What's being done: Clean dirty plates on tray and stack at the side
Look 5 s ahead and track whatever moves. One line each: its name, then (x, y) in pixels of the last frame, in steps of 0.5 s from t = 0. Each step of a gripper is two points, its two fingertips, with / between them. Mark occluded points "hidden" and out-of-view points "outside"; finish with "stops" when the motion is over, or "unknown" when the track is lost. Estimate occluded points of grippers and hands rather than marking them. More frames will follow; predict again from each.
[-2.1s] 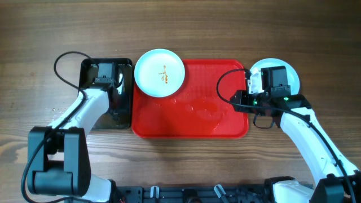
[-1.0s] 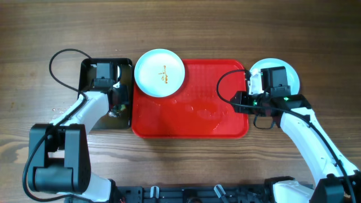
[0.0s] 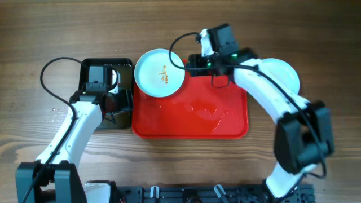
light blue plate: (160, 73) (160, 73) (174, 98) (179, 105) stops
green and yellow sponge: (117, 104) (117, 104) (117, 104) (116, 105) (115, 106) (111, 94) (100, 62) (95, 60) (91, 58) (99, 66) (119, 81)
robot's left gripper: (113, 104)/(131, 101) (113, 104)/(131, 101) (113, 104)/(131, 101) (111, 96)/(130, 93) (118, 104)/(119, 104) (113, 90)/(113, 90) (100, 71)/(101, 71) (95, 67)/(95, 67) (95, 67)/(95, 67) (99, 70)/(99, 70) (121, 101)/(121, 101)
robot's right gripper: (188, 64)/(201, 63) (177, 79)/(184, 81) (200, 103)/(201, 103) (204, 107)/(204, 107) stops

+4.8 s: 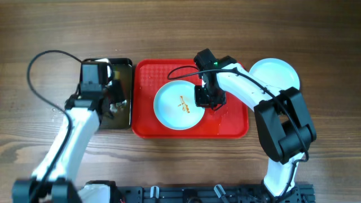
green and yellow sponge: (112, 79) (131, 85) (170, 96) (186, 100) (189, 107) (190, 110) (175, 95) (150, 99) (124, 103) (115, 104) (116, 104)
robot's left gripper: (113, 88)/(113, 88) (130, 92)/(130, 92) (170, 100)/(170, 100) (187, 104)/(187, 104) (191, 111)/(191, 111) (193, 114)/(193, 114) (175, 98)/(175, 98) (139, 88)/(139, 88) (111, 100)/(118, 100) (103, 88)/(122, 88) (101, 89)/(126, 89)

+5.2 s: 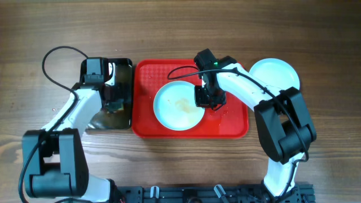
light blue plate: (179, 105) (179, 105) (180, 104) (180, 98) hidden (202, 86) (252, 69) (278, 75) (274, 81) stops
robot's left gripper: (101, 94)/(127, 93) (108, 99)/(123, 98) (115, 107)/(119, 106) (101, 103)/(127, 97) (102, 104)/(128, 98) (102, 104)/(128, 98) (102, 104)/(128, 98) (102, 104)/(128, 98) (101, 112)/(127, 105) (94, 115)/(124, 110) (87, 122)/(119, 119)
robot's right gripper: (204, 107)/(204, 107) (204, 107)/(204, 107) (204, 107)/(204, 107) (210, 85)/(210, 85) (222, 80)/(222, 80) (223, 75)/(223, 75) (291, 75)/(291, 75) (299, 83)/(306, 89) (244, 84)/(269, 90) (253, 98)/(283, 99) (256, 107)/(287, 107)

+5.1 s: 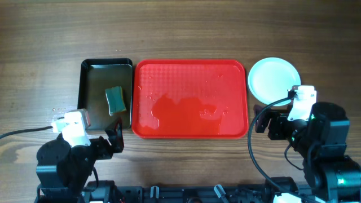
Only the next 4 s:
robot's left gripper: (87, 122)/(119, 119) (87, 122)/(119, 119) (87, 122)/(119, 119) (87, 122)/(119, 119) (87, 122)/(119, 119) (88, 127)/(120, 124) (93, 103)/(122, 104) (97, 107)/(125, 108) (98, 107)/(125, 108)
robot's right gripper: (256, 106)/(286, 107) (267, 120)/(303, 117) (264, 102)/(300, 96) (249, 107)/(280, 101) stops

